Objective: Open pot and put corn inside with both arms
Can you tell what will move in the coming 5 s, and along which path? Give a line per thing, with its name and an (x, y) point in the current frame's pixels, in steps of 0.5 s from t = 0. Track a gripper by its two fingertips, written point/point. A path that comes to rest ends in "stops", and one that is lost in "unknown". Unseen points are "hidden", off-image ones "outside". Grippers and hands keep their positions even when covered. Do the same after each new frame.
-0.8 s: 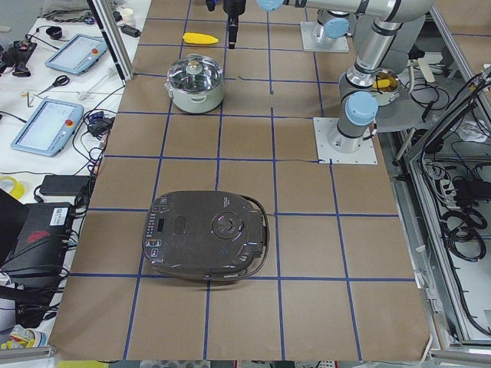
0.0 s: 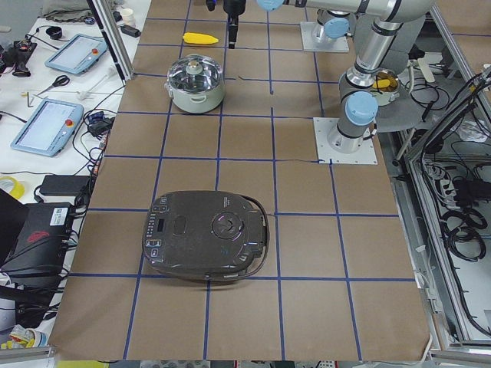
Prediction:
right black gripper: (232, 49)/(232, 44) (232, 49)/(232, 44) (232, 49)/(232, 44) (233, 48)/(233, 44) (233, 48)/(233, 44) (230, 50)/(230, 45) (222, 54)/(222, 49) (207, 62)/(207, 56) (192, 69)/(192, 63) stops

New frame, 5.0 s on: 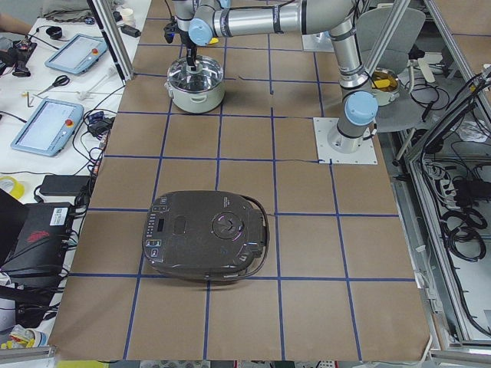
glass pot lid: (195, 73) (196, 64) (196, 55) (204, 77) (212, 106) (213, 124) (215, 142) (216, 159) stops
yellow corn cob: (200, 38) (200, 38) (200, 38) (195, 27) (189, 15) (188, 31) (187, 47) (187, 63) (192, 78) (195, 87) (195, 87)
right black gripper: (193, 71)/(193, 65) (194, 61)/(194, 56) (195, 51)/(195, 46) (201, 73)/(201, 68) (209, 103)/(209, 98) (210, 121)/(210, 116) (212, 140)/(212, 134) (213, 156)/(213, 150) (212, 135)/(212, 129) (215, 106)/(214, 100) (221, 72)/(221, 66)
left black gripper: (198, 41)/(198, 35) (198, 41)/(198, 36) (198, 41)/(198, 36) (193, 30)/(193, 25) (188, 19)/(188, 13) (187, 35)/(187, 29) (185, 52)/(186, 46) (184, 67)/(185, 61) (187, 48)/(187, 42) (189, 35)/(189, 30) outside

